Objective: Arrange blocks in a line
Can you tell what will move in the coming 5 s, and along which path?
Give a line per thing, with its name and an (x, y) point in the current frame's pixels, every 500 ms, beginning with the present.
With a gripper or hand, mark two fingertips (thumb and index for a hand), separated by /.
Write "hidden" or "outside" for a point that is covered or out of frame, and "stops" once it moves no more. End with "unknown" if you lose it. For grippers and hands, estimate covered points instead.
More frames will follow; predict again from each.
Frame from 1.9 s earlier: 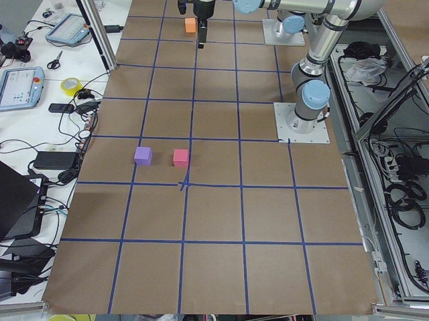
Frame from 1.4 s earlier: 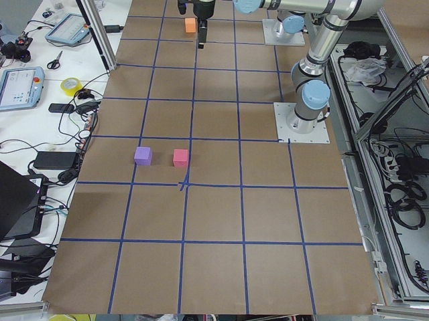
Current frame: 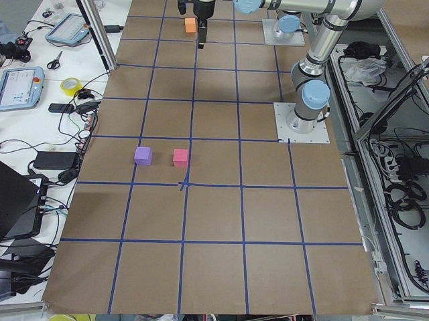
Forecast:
orange block: (190, 25) (190, 25) (190, 25) (190, 25) (190, 25) (188, 23) (185, 19) (177, 23) (173, 35) (175, 50) (176, 65)
robot's right gripper: outside outside (183, 13)/(182, 4) (183, 23)/(183, 15) (187, 29)/(186, 21) (190, 32)/(190, 25) (187, 27)/(187, 22) (176, 24)/(176, 19) (171, 44)/(173, 39) (171, 68)/(172, 62) (175, 76)/(176, 70)

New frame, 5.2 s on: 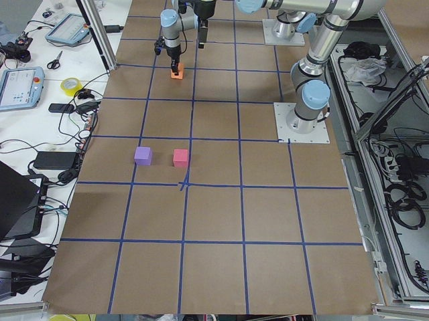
orange block: (177, 72) (178, 71) (179, 71) (180, 70) (180, 70) (180, 70) (180, 70) (180, 70) (180, 70) (176, 68) (167, 77)
robot's left gripper: (200, 49)/(200, 34) (200, 49)/(199, 35) (193, 53)/(193, 39) (188, 66)/(186, 52) (176, 66)/(175, 53) (172, 69)/(172, 56) (173, 69)/(174, 57) (177, 75)/(178, 64) (180, 76)/(181, 66) (178, 74)/(179, 68) (161, 74)/(162, 69)
robot's right gripper: (177, 77)/(178, 71) (180, 76)/(182, 69) (179, 73)/(182, 62) (178, 38)/(182, 28) (190, 16)/(193, 7) (191, 6)/outside (192, 5)/outside (191, 4)/outside (192, 2)/outside outside (199, 1)/outside

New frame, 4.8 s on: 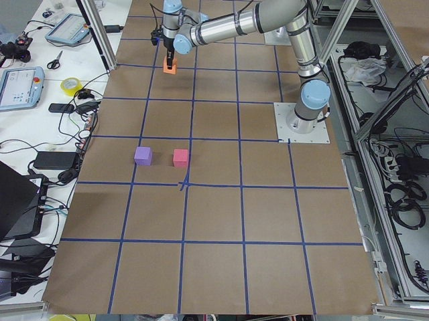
orange block: (170, 66) (162, 94) (156, 122) (158, 134) (159, 146) (161, 152) (161, 154) (162, 156) stops
person's hand: outside outside outside outside outside outside outside (47, 10)/(52, 8) (47, 10)/(51, 9) (46, 11)/(51, 10) (39, 16)/(43, 16)
robot's left gripper: (169, 70)/(170, 65) (153, 91)/(154, 85) (156, 128)/(156, 120) (161, 152)/(161, 143) (159, 155)/(160, 147) (161, 157)/(162, 149) (161, 159)/(162, 151) stops
robot's right gripper: (198, 0)/outside (200, 0)/outside outside outside stops

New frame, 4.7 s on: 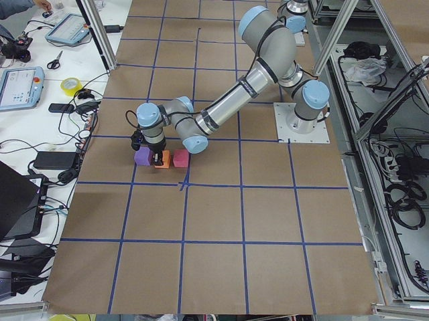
person's hand: (46, 11)/(50, 11) (36, 19)/(40, 19) (26, 28)/(30, 27) (18, 34)/(22, 33) outside outside outside outside outside outside outside
robot's left gripper: (161, 164)/(162, 155) (160, 162)/(161, 153) (159, 163)/(161, 153) (157, 166)/(160, 149) (159, 148)/(162, 132) (172, 110)/(175, 94) (181, 70)/(181, 57) (190, 50)/(190, 38) (200, 45)/(200, 32) (204, 44)/(204, 31) (205, 43)/(206, 30)
robot's right gripper: outside outside outside outside outside outside outside outside outside (205, 2)/outside (200, 4)/outside

